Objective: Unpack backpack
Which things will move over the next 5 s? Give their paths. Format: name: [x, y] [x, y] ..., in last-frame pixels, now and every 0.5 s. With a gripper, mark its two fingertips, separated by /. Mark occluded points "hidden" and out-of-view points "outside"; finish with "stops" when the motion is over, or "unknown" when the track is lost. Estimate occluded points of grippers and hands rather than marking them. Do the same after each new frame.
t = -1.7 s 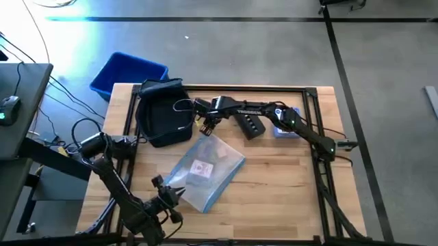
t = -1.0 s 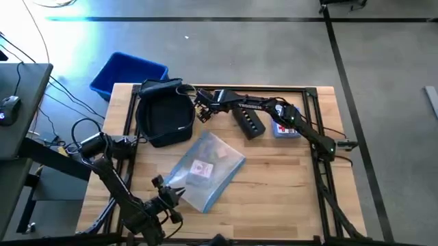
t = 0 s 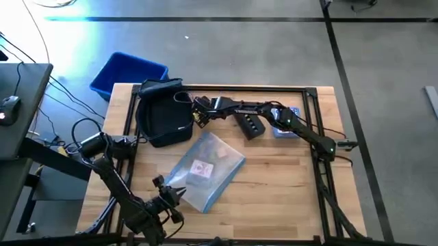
clear zip pouch with blue trim: [205, 172] [205, 172] [205, 172] [205, 172] [205, 172] [205, 172] [201, 170] [194, 165] [192, 162] stops
left gripper: [185, 187]/[186, 190] [185, 188]/[186, 190] [185, 188]/[187, 190] [185, 188]/[187, 190] [184, 190]/[185, 192] [182, 193]/[184, 196] [182, 193]/[183, 196] [183, 193]/[184, 196] [182, 192]/[183, 195] [174, 187]/[176, 190] [173, 183]/[176, 186]
right gripper: [192, 113]/[192, 109] [190, 115]/[190, 111] [188, 116]/[188, 113] [190, 119]/[190, 115] [196, 139]/[195, 133] [202, 188]/[200, 182] [198, 193]/[197, 188] [188, 183]/[187, 179] [183, 178]/[182, 174] [182, 175]/[181, 171] [180, 173]/[180, 168]

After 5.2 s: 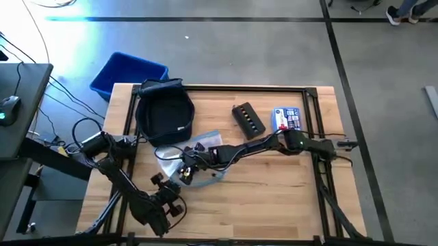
clear zip pouch with blue trim: [191, 161] [191, 161] [192, 162] [192, 162] [192, 162] [191, 163] [194, 166] [199, 168] stops
left gripper: [177, 182]/[180, 185] [174, 184]/[179, 188] [179, 193]/[184, 198] [185, 187]/[191, 191] [185, 185]/[192, 189] [185, 184]/[192, 189] [193, 184]/[200, 188] [208, 184]/[213, 189] [211, 178]/[215, 183] stops
right gripper: [179, 172]/[179, 167] [174, 172]/[174, 167] [210, 213]/[209, 208] [237, 187]/[237, 180] [227, 180]/[226, 174] [221, 182]/[220, 178] [223, 179]/[223, 177] stops

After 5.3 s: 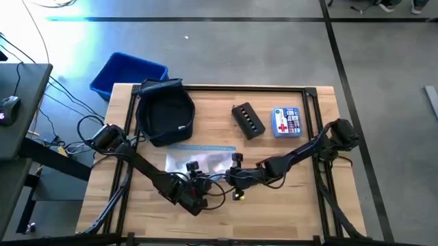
left gripper: [209, 177]/[212, 182] [204, 181]/[208, 186] [199, 185]/[204, 189] [198, 186]/[203, 190] [211, 177]/[215, 182] [214, 175]/[218, 180] [204, 178]/[208, 183] [202, 180]/[206, 185] [204, 183]/[208, 188] [209, 182]/[213, 187] [212, 180]/[216, 185]

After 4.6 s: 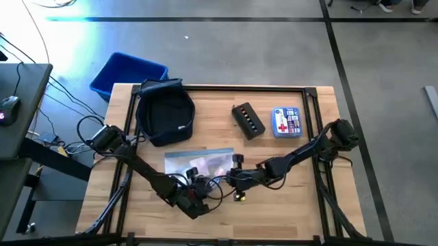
clear zip pouch with blue trim: [200, 174] [200, 174] [200, 174] [199, 172] [202, 171] [204, 170] [205, 168] [206, 167] [207, 166] stops
left gripper: [210, 181]/[214, 186] [213, 180]/[216, 184] [215, 176]/[218, 180] [208, 176]/[210, 179] [197, 185]/[200, 188] [197, 185]/[200, 188] [204, 180]/[208, 184] [204, 188]/[208, 190] [207, 183]/[211, 186] [211, 179]/[213, 181] [209, 176]/[211, 178]

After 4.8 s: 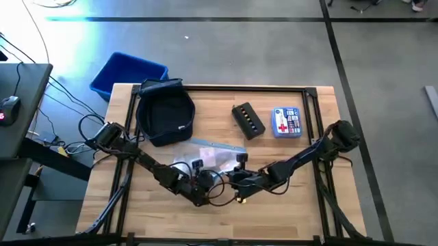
left gripper: [213, 176]/[215, 178] [203, 175]/[205, 177] [187, 175]/[189, 178] [168, 178]/[171, 181] [171, 180]/[175, 183] [184, 178]/[188, 182] [187, 179]/[191, 182] [189, 182]/[192, 185] [191, 186]/[194, 189] [194, 189]/[197, 192] [197, 192]/[201, 195]
right gripper: [227, 174]/[227, 172] [227, 175]/[227, 173] [227, 175]/[227, 173] [228, 175]/[228, 173] [231, 176]/[231, 174] [231, 178]/[231, 176] [232, 180]/[232, 177] [236, 181]/[236, 177] [240, 183]/[242, 177] [231, 183]/[233, 177] [222, 183]/[224, 177]

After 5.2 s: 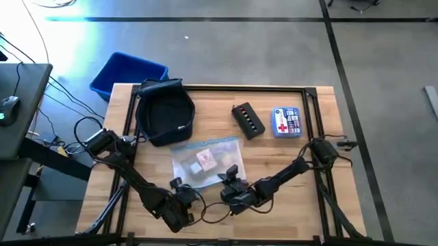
clear zip pouch with blue trim: [207, 163] [213, 163] [218, 170] [221, 175] [224, 179] [226, 184] [230, 188] [233, 193] [242, 193] [242, 191] [246, 189]
small black backpack: [166, 113] [166, 113] [166, 113] [168, 118] [170, 122] [172, 127] [171, 134] [171, 140] stops
left gripper: [192, 190]/[196, 194] [165, 181]/[170, 186] [171, 187]/[177, 192] [179, 170]/[183, 174] [186, 153]/[189, 156] [193, 152]/[194, 155] [197, 175]/[199, 180] [202, 199]/[204, 204] [220, 216]/[222, 221] [223, 215]/[225, 220] [227, 208]/[229, 213]
right gripper: [221, 182]/[223, 176] [232, 182]/[234, 180] [237, 189]/[240, 187] [240, 193]/[242, 191] [243, 197]/[245, 195] [245, 201]/[248, 199] [248, 204]/[250, 202] [251, 208]/[253, 206] [259, 200]/[261, 197] [256, 196]/[257, 194] [258, 200]/[259, 198]

